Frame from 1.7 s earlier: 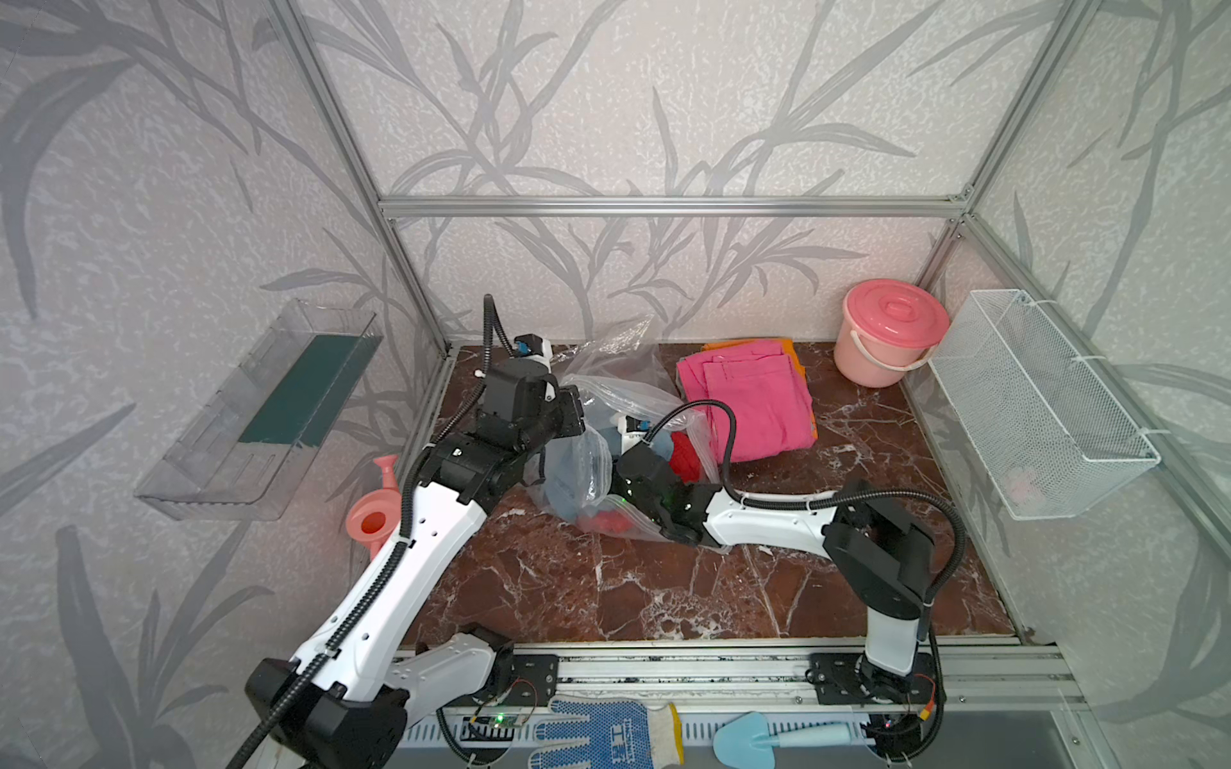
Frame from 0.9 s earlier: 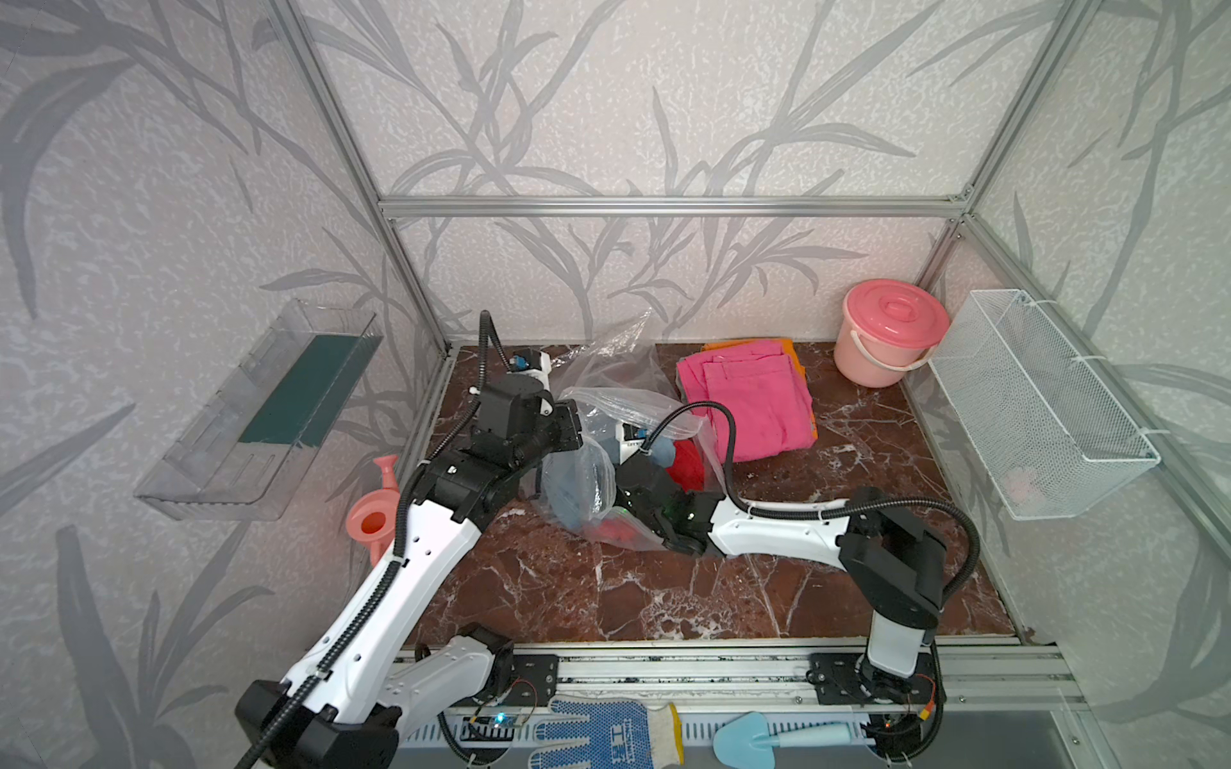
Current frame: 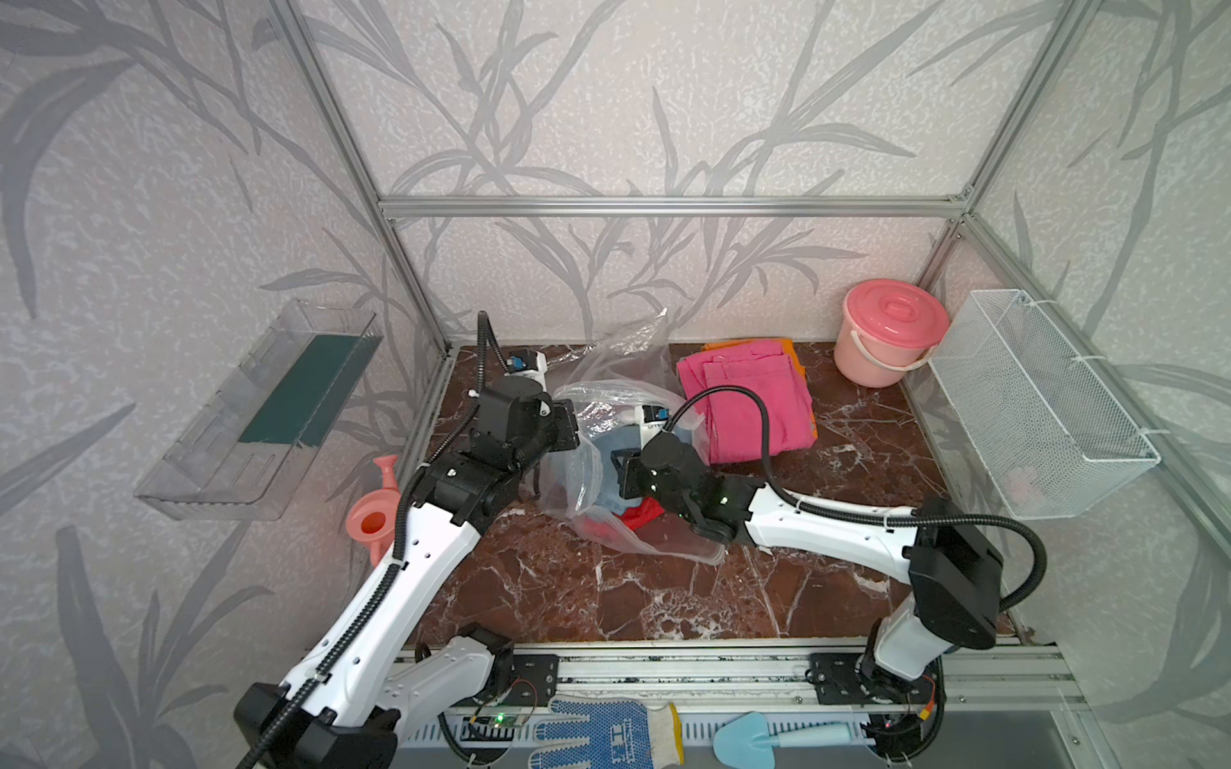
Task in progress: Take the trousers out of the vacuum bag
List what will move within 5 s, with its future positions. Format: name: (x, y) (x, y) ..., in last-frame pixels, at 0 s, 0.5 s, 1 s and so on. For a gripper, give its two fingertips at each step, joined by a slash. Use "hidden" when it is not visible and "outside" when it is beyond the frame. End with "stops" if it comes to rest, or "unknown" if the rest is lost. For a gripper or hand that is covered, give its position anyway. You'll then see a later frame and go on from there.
blue folded trousers: (617, 465) (624, 462) (627, 474) (631, 474) (635, 478) (638, 477) (644, 463) (678, 415) (746, 371) (798, 446) (793, 485)
robot's right gripper: (611, 455)/(620, 454) (616, 452)/(625, 451) (618, 458)/(628, 456) (608, 464)/(618, 461) (628, 462)/(638, 459) (599, 470)/(610, 465) (622, 457)/(633, 450) (644, 407)/(656, 399) (776, 319)/(788, 318) (799, 419)/(810, 419) (784, 444)/(795, 445)

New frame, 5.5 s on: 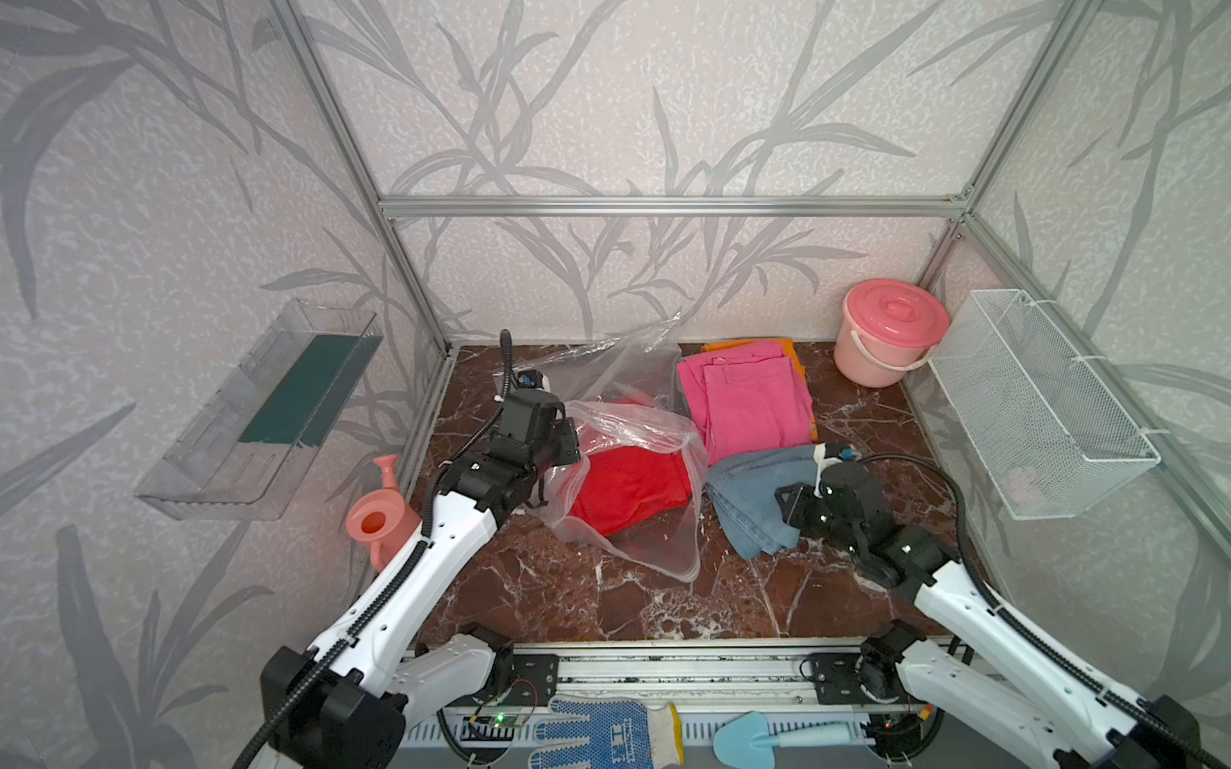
robot's left gripper: (561, 430)/(562, 430) (560, 430)/(561, 430) (559, 430)/(561, 430) (559, 430)/(560, 430) (558, 430)/(559, 430) (557, 431)/(558, 431) (556, 430)/(557, 430) (560, 442)/(562, 442) (573, 448)/(574, 448) (582, 453)/(583, 453) (590, 467)/(591, 467)
robot's right gripper: (774, 494)/(782, 497) (772, 548)/(780, 554) (756, 533)/(763, 540) (763, 531)/(804, 555) (766, 501)/(810, 517) (769, 527)/(808, 548) (738, 527)/(776, 544) (722, 516)/(754, 537) (721, 489)/(755, 502) (642, 522)/(680, 524) (652, 544)/(689, 552)

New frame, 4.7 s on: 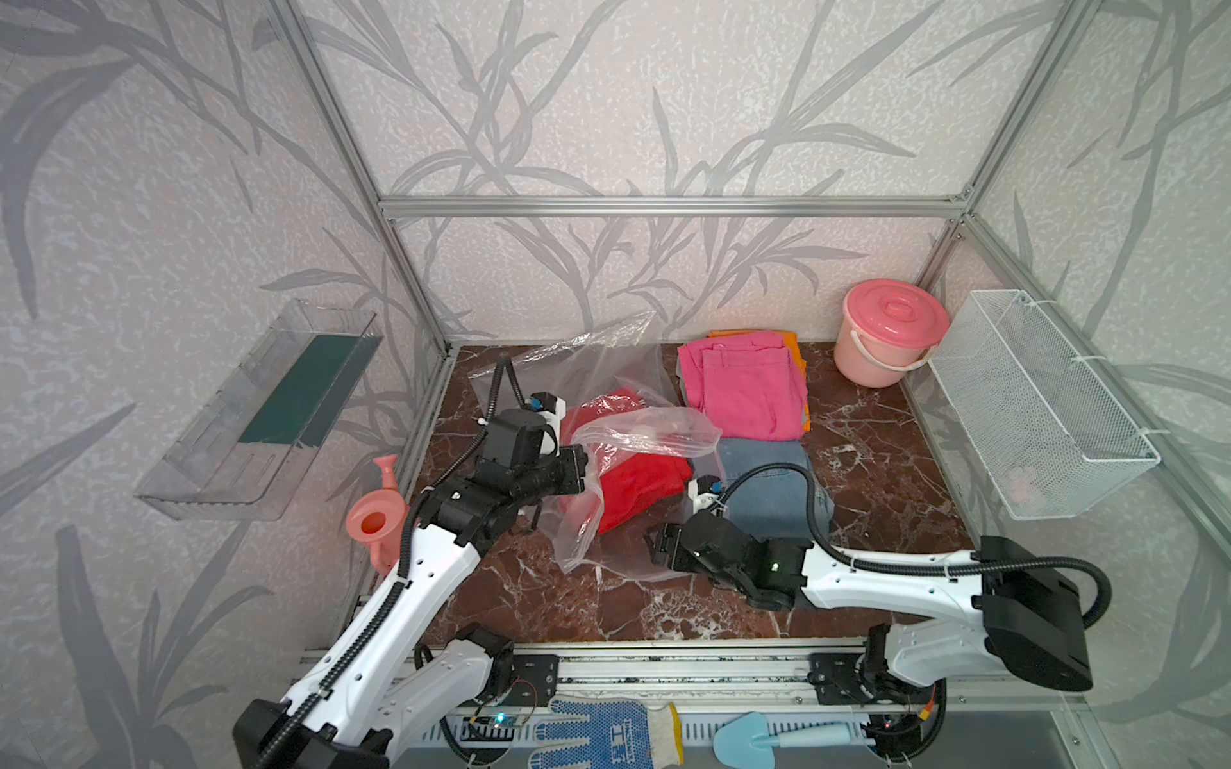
robot's right gripper: (646, 534)/(683, 539) (631, 522)/(666, 530) (619, 516)/(652, 527) (622, 503)/(650, 518) (610, 477)/(637, 491) (611, 482)/(639, 495) (618, 483)/(640, 495) (619, 477)/(622, 478) (621, 502)/(624, 503) (622, 514)/(644, 524) (612, 501)/(626, 509)

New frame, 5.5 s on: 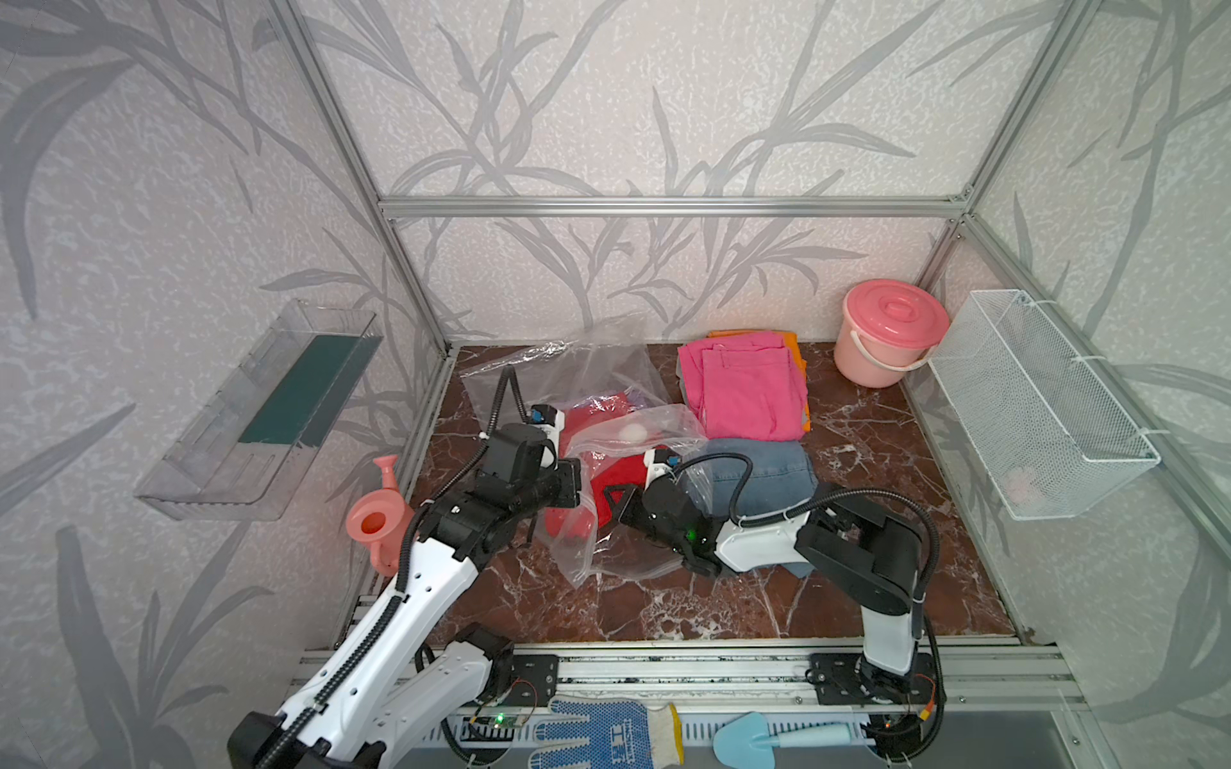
red folded trousers: (606, 467) (611, 477) (614, 498) (624, 502) (631, 509) (638, 514) (649, 497) (661, 474) (673, 452) (719, 446) (765, 440)
robot's right gripper: (605, 489)/(609, 490) (619, 477)/(624, 479) (608, 502)/(614, 502) (623, 500)/(628, 500) (620, 516)/(626, 514) (638, 513)/(644, 511) (655, 505)/(662, 504) (641, 510)/(647, 507) (683, 425)/(689, 422) (750, 357)/(756, 357) (821, 359)/(827, 361)

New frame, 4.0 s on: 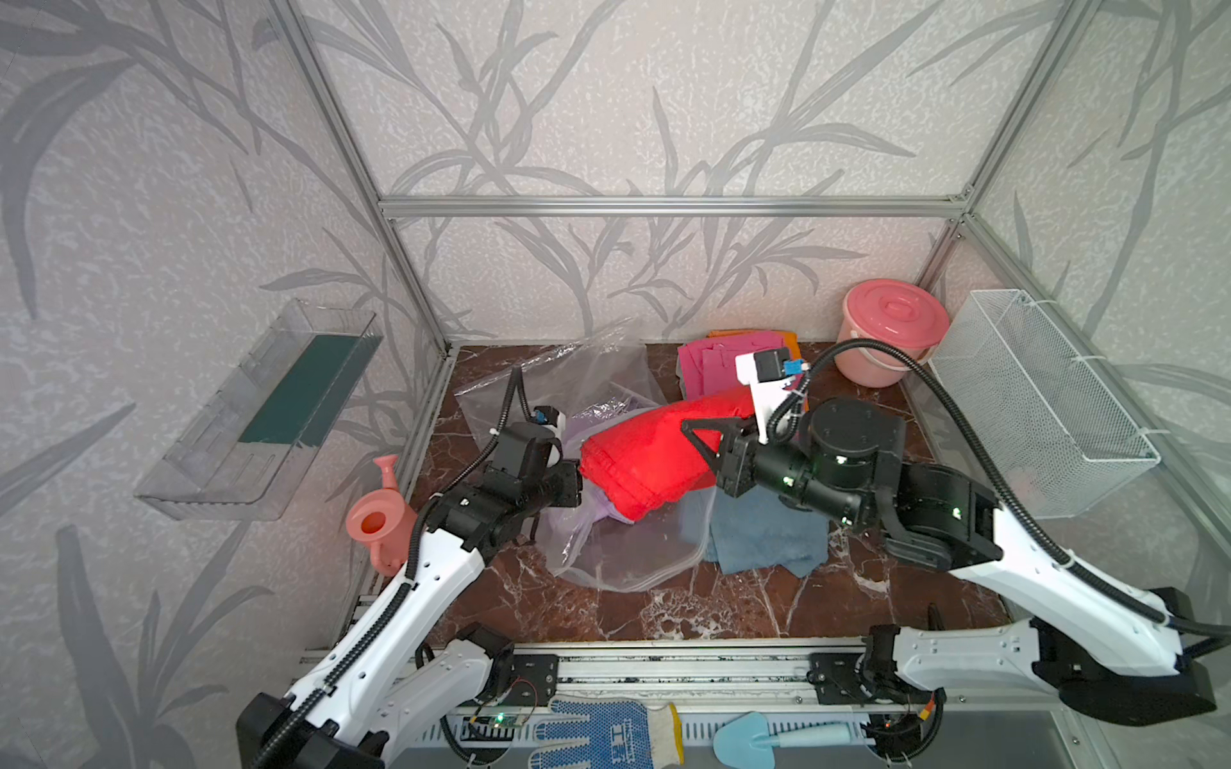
red folded trousers: (673, 452) (719, 446) (765, 440) (779, 436) (749, 419) (751, 459) (754, 468) (757, 477) stops
robot's right gripper: (683, 425)/(689, 422) (749, 357)/(756, 357) (821, 359)/(827, 361) (786, 394)/(792, 396) (754, 400)/(759, 402) (765, 484)/(769, 487) (767, 518)/(772, 522) (796, 495)/(830, 520) (768, 459)/(806, 476) (760, 496)/(794, 516) (736, 459)/(769, 476)

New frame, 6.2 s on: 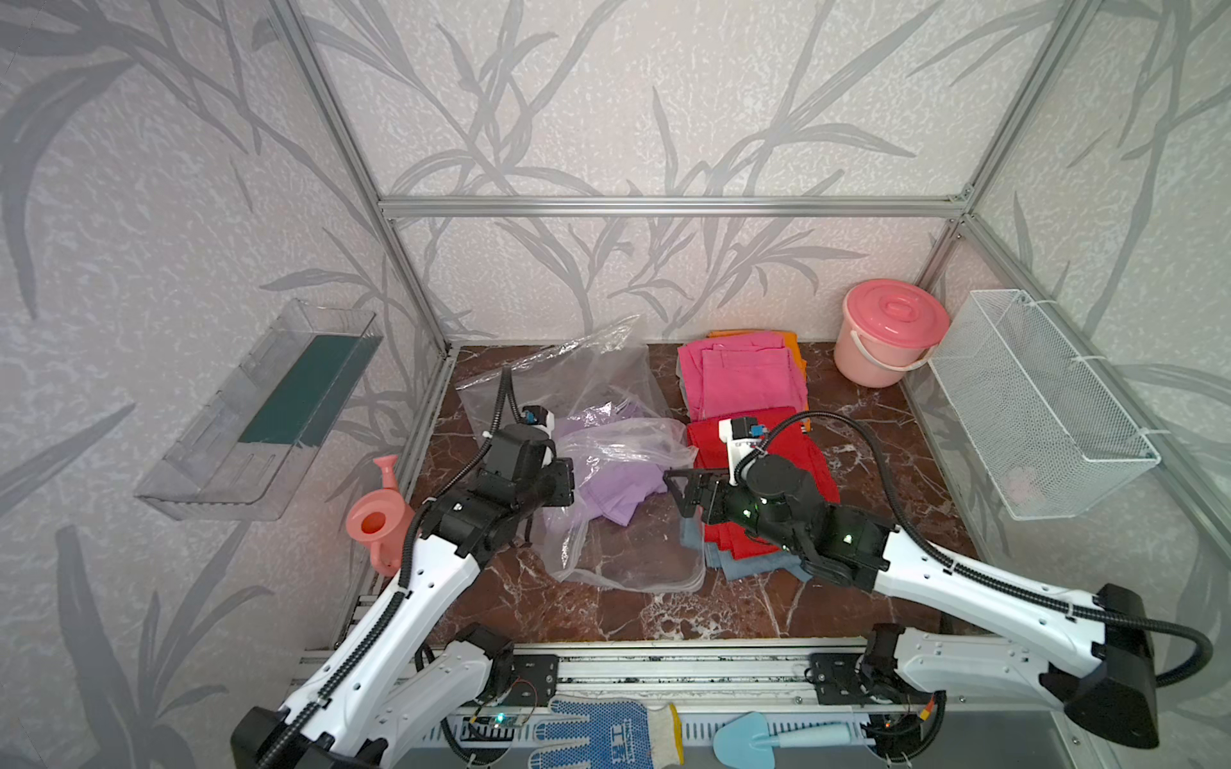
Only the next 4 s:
lilac folded trousers: (614, 463) (614, 463) (614, 463) (613, 463) (611, 463) (609, 463) (607, 463) (615, 487) (619, 494)
robot's right gripper: (665, 475)/(702, 473) (625, 512)/(660, 502) (607, 540)/(642, 540) (600, 522)/(631, 531) (600, 497)/(628, 511) (604, 494)/(619, 502) (602, 483)/(605, 483) (620, 515)/(623, 516) (617, 516)/(648, 531)

